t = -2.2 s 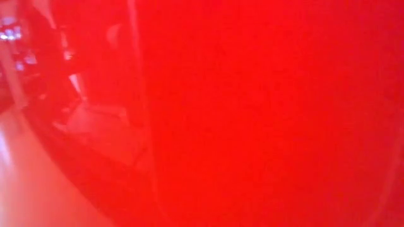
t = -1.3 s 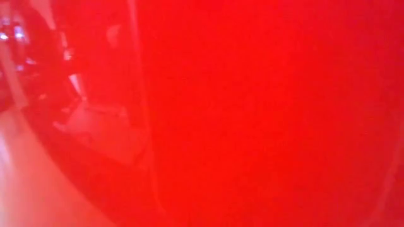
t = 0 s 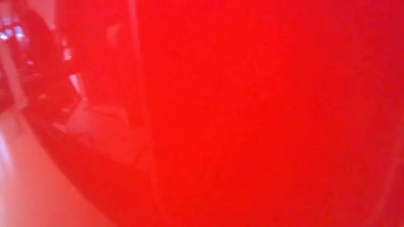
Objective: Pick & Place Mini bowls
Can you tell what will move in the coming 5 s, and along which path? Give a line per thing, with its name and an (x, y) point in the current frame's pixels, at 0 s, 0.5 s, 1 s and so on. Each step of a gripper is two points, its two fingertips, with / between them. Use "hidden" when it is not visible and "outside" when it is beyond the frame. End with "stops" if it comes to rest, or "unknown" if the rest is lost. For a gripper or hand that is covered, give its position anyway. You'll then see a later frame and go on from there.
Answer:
red plastic mini bowl: (240, 107) (240, 107) (240, 107) (240, 107) (246, 107) (252, 107) (244, 61) (234, 24) (215, 26) (203, 25) (199, 19)
right gripper: outside outside outside outside outside outside outside (267, 28)/(262, 24) (236, 28)/(235, 24) (215, 26)/(216, 22) (210, 20)/(210, 16)

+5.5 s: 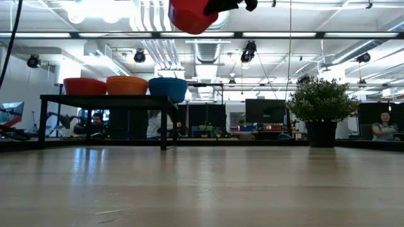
red plastic mini bowl: (196, 13) (193, 12) (191, 11) (191, 9) (179, 10) (148, 20) (118, 29) (97, 41) (91, 55) (87, 68) (86, 71)
left gripper: outside outside (174, 3)/(178, 0) (176, 2)/(178, 0) (164, 5)/(166, 4) (131, 14)/(134, 12) (98, 23)/(101, 21) (76, 33)/(80, 32) (71, 48)/(75, 47) (67, 60)/(71, 59) (66, 64)/(70, 62)

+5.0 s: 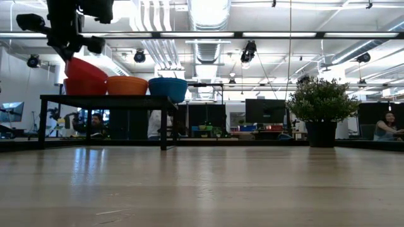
red plastic mini bowl: (86, 71) (85, 83) stops
left gripper: (66, 64)/(70, 62) (66, 63)/(74, 64) (90, 39)/(94, 38) outside outside outside outside outside outside (86, 8)/(88, 6) (90, 35)/(93, 32)

